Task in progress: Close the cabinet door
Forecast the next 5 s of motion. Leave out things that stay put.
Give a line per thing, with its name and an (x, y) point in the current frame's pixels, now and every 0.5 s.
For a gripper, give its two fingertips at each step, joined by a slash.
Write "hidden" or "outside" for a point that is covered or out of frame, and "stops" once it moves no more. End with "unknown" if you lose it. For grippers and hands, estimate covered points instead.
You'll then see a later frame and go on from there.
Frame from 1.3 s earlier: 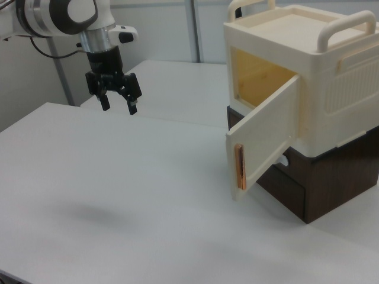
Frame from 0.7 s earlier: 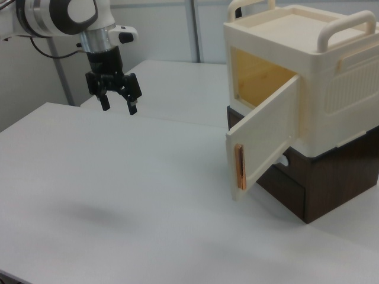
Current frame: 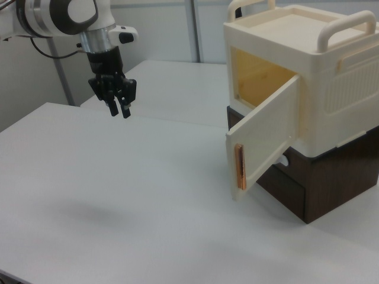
cream cabinet door with copper handle: (265, 135) (265, 135) (265, 135) (265, 135) (265, 135) (263, 134) (257, 131) (250, 121) (248, 101) (258, 93) (262, 90)
gripper: (128, 117)/(116, 115) (126, 114)/(126, 114) (152, 94)/(152, 93) (195, 88)/(195, 88) (247, 98)/(247, 98) (270, 126)/(270, 126) (256, 135)/(256, 135) (227, 113)/(227, 113) (233, 97)/(232, 97) (241, 80)/(240, 80) (255, 72)/(254, 72)

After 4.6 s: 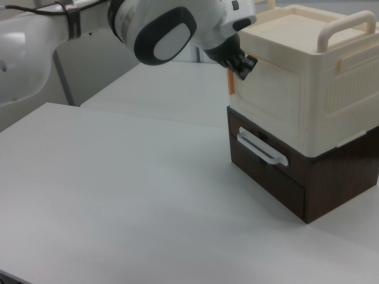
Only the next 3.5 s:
gripper: (245, 76)/(244, 76) (258, 69)/(258, 68) (260, 70)/(260, 70) (263, 72)/(263, 72) (260, 77)/(259, 77) (208, 107)/(208, 107) (140, 113)/(139, 113) (134, 118)/(117, 116)

